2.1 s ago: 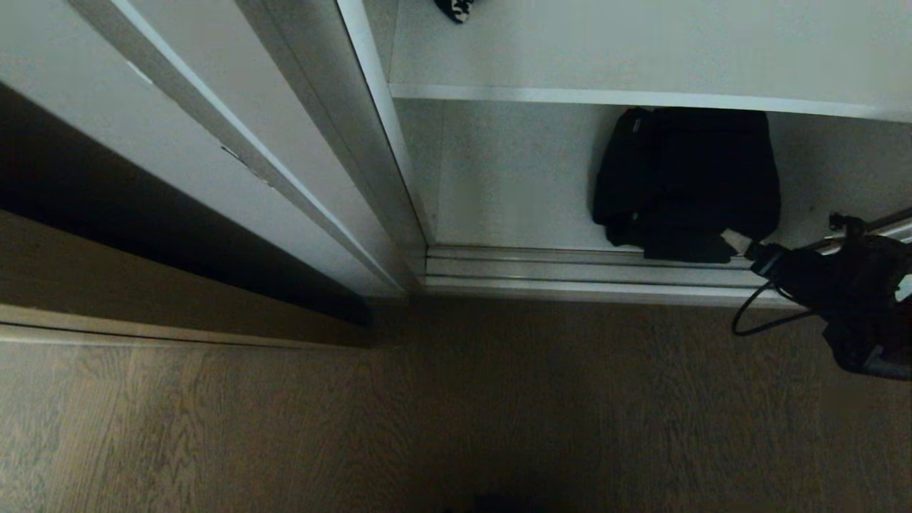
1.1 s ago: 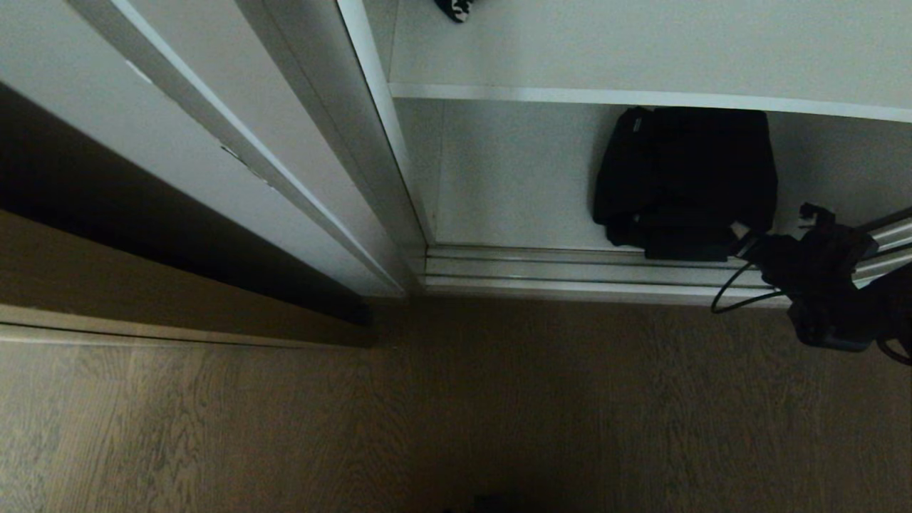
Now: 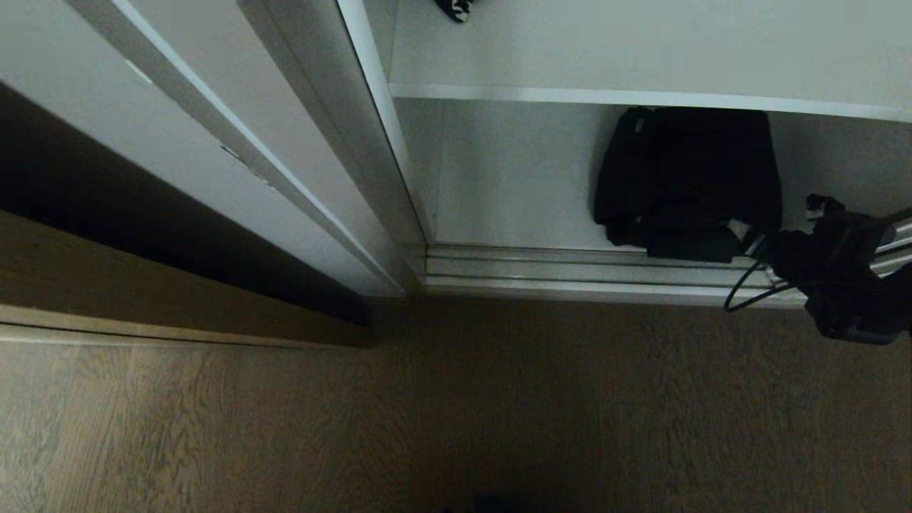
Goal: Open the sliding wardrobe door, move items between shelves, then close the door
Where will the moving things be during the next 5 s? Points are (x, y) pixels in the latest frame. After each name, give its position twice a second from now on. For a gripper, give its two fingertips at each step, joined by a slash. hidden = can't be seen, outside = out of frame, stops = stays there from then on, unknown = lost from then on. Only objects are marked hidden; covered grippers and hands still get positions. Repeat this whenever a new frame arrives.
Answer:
black bag: (690, 180) (694, 177) (693, 177) (690, 179) (690, 180) (692, 182) (702, 189) (722, 207) (744, 228) (769, 256) (785, 295)
robot's right gripper: (743, 222)/(766, 231) (742, 205)/(777, 219) (729, 207)/(766, 221) (724, 221)/(755, 235) (740, 229)/(740, 229) (746, 236)/(746, 237) (774, 217)/(775, 218) (801, 213)/(803, 214) (839, 198)/(841, 199) (890, 211)/(891, 212) outside

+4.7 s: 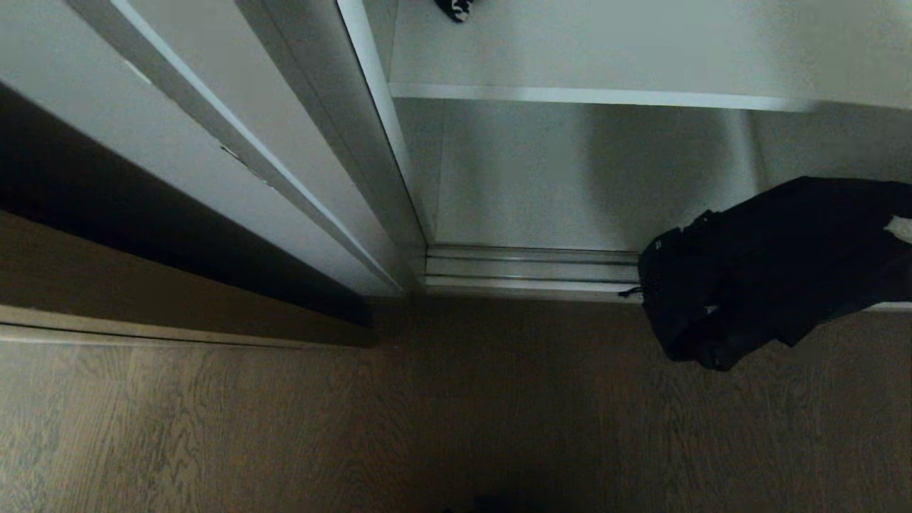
black bag: (778, 266) (789, 309) (798, 347) (799, 355) (800, 362) (800, 370) (794, 383) (741, 400) (693, 413) stops

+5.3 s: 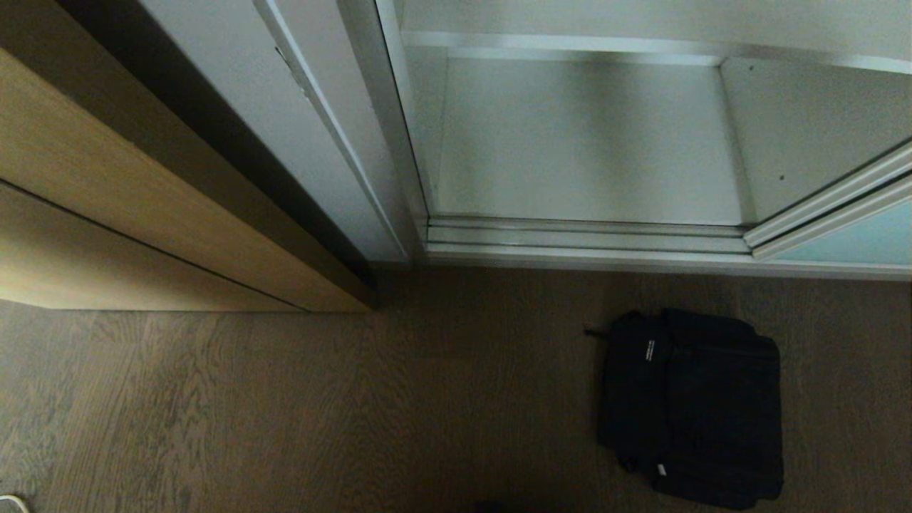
black bag: (691, 408) (699, 393) (704, 388) stops
robot's right gripper: outside outside (887, 414)/(888, 414) (814, 401)/(815, 402) (778, 401)/(779, 402) (748, 405)/(749, 405) (709, 371)/(710, 371) (675, 348)/(704, 345) (654, 352)/(690, 346) (648, 361)/(691, 355) (639, 358)/(684, 355)

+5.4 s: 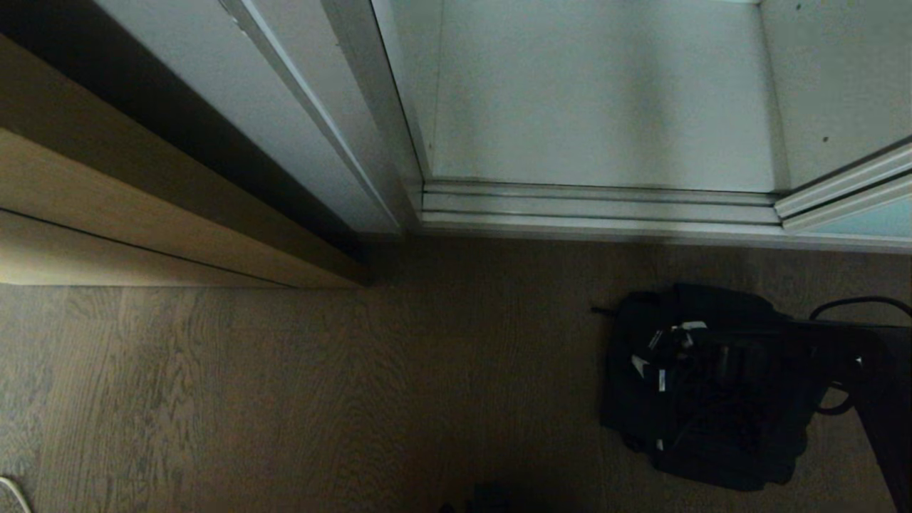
black bag: (701, 386) (700, 386) (700, 386) (699, 386) (698, 386) (698, 386) (699, 386) (704, 385) (730, 367) (751, 358) (772, 333)
robot's right gripper: (639, 367)/(683, 365) (627, 366)/(670, 368) (623, 372)/(665, 374) (627, 386)/(670, 389) (618, 389)/(660, 393) (615, 386)/(654, 392) (631, 389)/(639, 390) (640, 381)/(642, 381) (711, 330)/(713, 330) (754, 322)/(756, 322) (814, 292)/(816, 292)

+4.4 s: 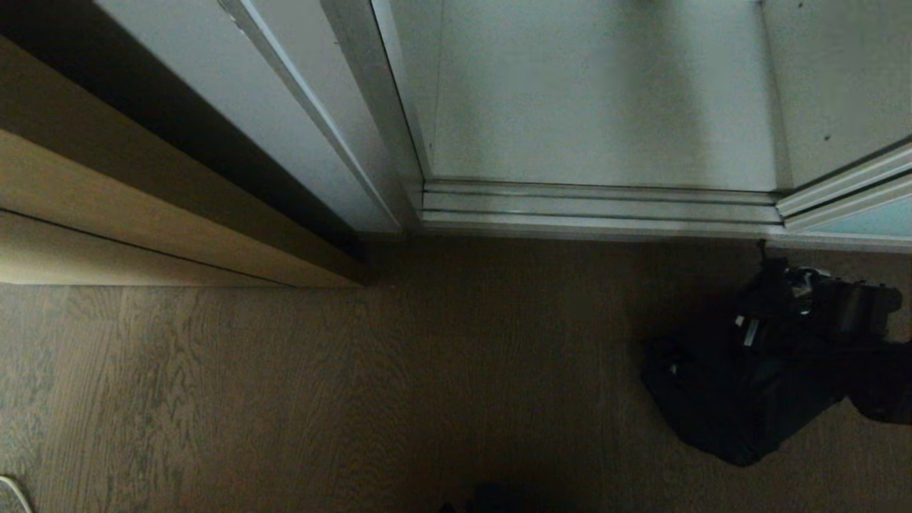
black bag: (747, 365) (768, 333) (786, 344) (801, 342) (803, 286) (812, 316) (821, 346) (824, 349) (824, 342) (824, 335) (827, 349)
robot's right gripper: (747, 324)/(749, 324) (802, 300)/(804, 300) (856, 292)/(859, 293) outside outside outside outside outside outside outside outside

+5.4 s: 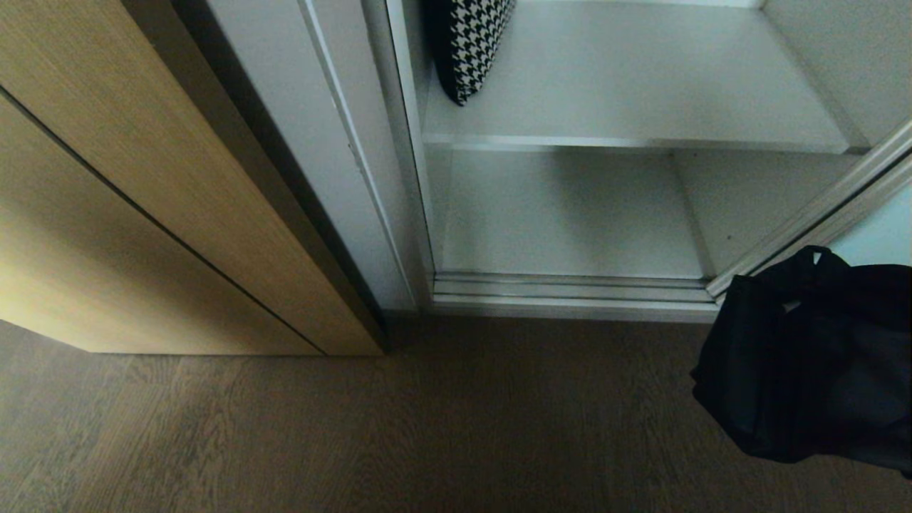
black bag: (829, 362) (835, 388) (840, 396) (844, 406) (848, 417) (849, 428) (848, 428) (846, 427) (845, 430) (846, 425) (845, 410)

